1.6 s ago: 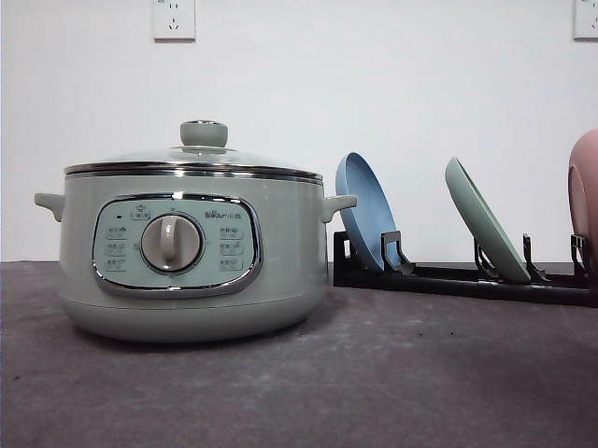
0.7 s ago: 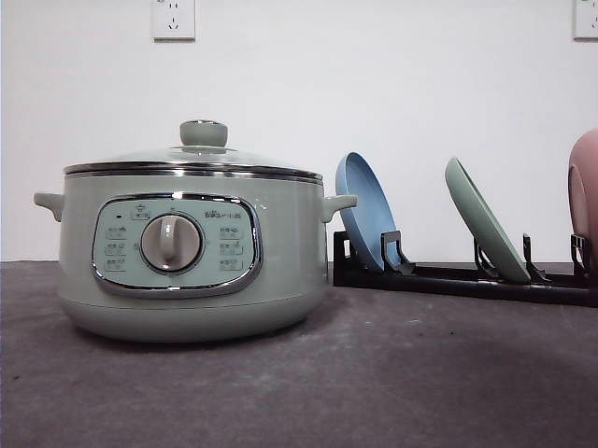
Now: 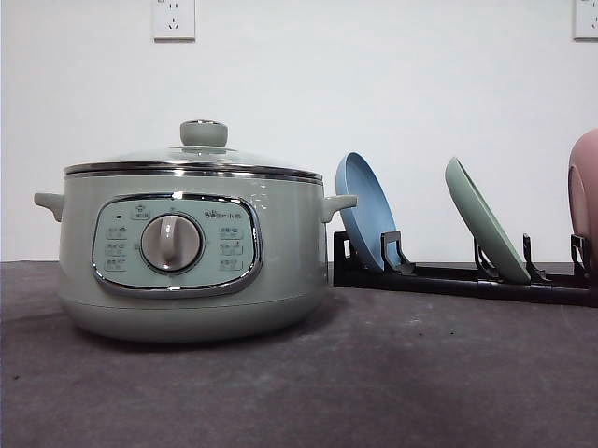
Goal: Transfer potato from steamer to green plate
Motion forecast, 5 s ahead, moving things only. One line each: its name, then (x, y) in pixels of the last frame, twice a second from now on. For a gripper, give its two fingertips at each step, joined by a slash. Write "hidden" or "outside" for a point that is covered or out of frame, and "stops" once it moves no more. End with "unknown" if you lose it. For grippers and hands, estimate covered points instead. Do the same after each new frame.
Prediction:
green plate: (487, 221) (487, 221) (487, 221) (487, 221) (487, 221) (487, 221) (487, 221) (487, 221) (487, 221) (484, 201) (476, 150)
right gripper: outside outside outside outside outside (495, 0)/(542, 18) (439, 90)/(493, 108) (433, 159)/(478, 167) (441, 176)/(464, 177) (444, 157)/(452, 153) (436, 105)/(444, 102)

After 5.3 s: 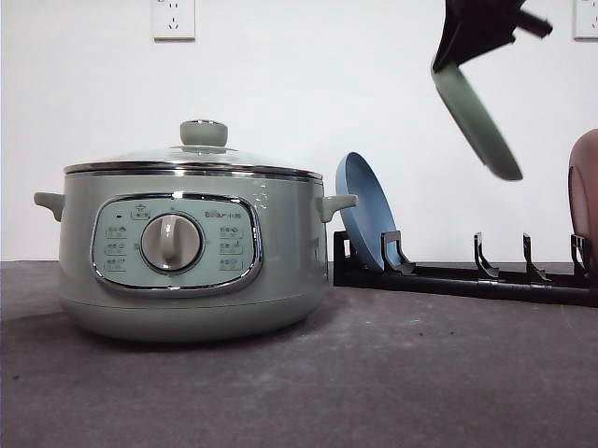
green plate: (477, 119) (511, 57) (495, 87) (492, 228) (487, 334) (490, 361) (493, 366) stops
right gripper: (435, 72)/(443, 69) (454, 10)/(462, 7) (448, 53)/(454, 49) (448, 220)/(453, 212) (451, 360)/(454, 347) (458, 420)/(461, 393) (379, 256)/(403, 243) (336, 91)/(372, 95) (356, 15)/(389, 20) (360, 0)/(393, 6) (358, 0)/(393, 7)

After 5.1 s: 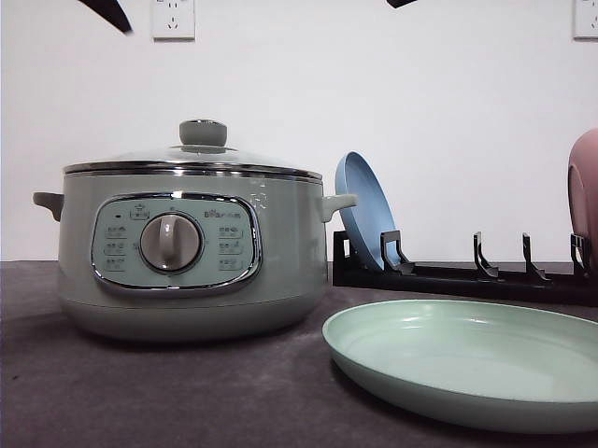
glass steamer lid: (194, 157) (194, 157) (194, 157) (194, 157) (194, 157) (190, 149) (160, 96) (54, 42) (20, 26) (16, 25) (15, 26)
left gripper: (128, 32)/(178, 0) (170, 109)/(223, 89) (185, 141)/(238, 126) (186, 143)/(233, 135) (187, 144)/(228, 140) (184, 135)/(225, 131) (150, 74)/(191, 69) (48, 14)/(83, 14) outside outside outside
right gripper: (357, 0)/(393, 7) (357, 0)/(397, 10) (357, 0)/(397, 10) (357, 0)/(397, 10) (359, 0)/(401, 15) (360, 0)/(403, 16) (358, 0)/(401, 16) (345, 0)/(391, 13) (258, 7)/(310, 44) (221, 67)/(275, 101) (199, 144)/(253, 168)

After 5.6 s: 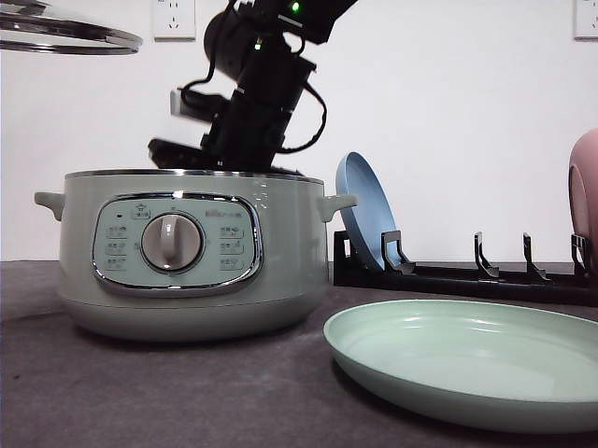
glass steamer lid: (14, 26) (21, 24) (29, 22) (41, 20) (72, 16) (103, 12) (127, 10) (144, 44) (178, 112) (193, 146) (194, 150)
brown potato: hidden hidden hidden (344, 37) (422, 166) (495, 290) (496, 334) stops
left gripper: outside outside outside outside outside outside outside outside (166, 87)/(211, 81) (183, 128)/(226, 124) (184, 111)/(230, 102)
right gripper: (173, 238)/(227, 248) (217, 157)/(275, 163) (264, 71)/(327, 72) (312, 34)/(379, 31) (384, 168)/(454, 162) (450, 295)/(524, 288) (444, 329)/(539, 327) (410, 203)/(496, 226) (424, 104)/(507, 141) (438, 101)/(522, 137) (437, 101)/(521, 138)

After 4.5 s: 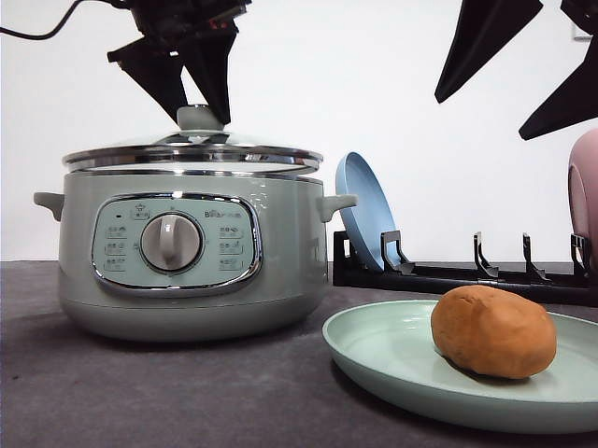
left gripper: (183, 128)/(226, 124) (184, 112)/(230, 104) (185, 96)/(234, 81) (166, 21)/(219, 0) outside outside outside outside outside outside outside
right gripper: (438, 101)/(522, 137) (438, 101)/(521, 138) (437, 102)/(520, 139) (429, 96)/(511, 140) (440, 106)/(490, 143) (454, 112)/(462, 120) stops

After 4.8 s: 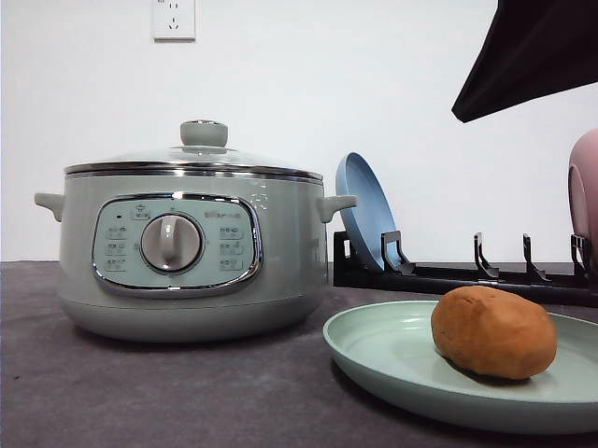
right gripper: (454, 112)/(462, 120) (454, 112)/(462, 120) (454, 112)/(462, 120) (454, 112)/(462, 120) (502, 28)/(510, 38) outside outside outside outside outside outside

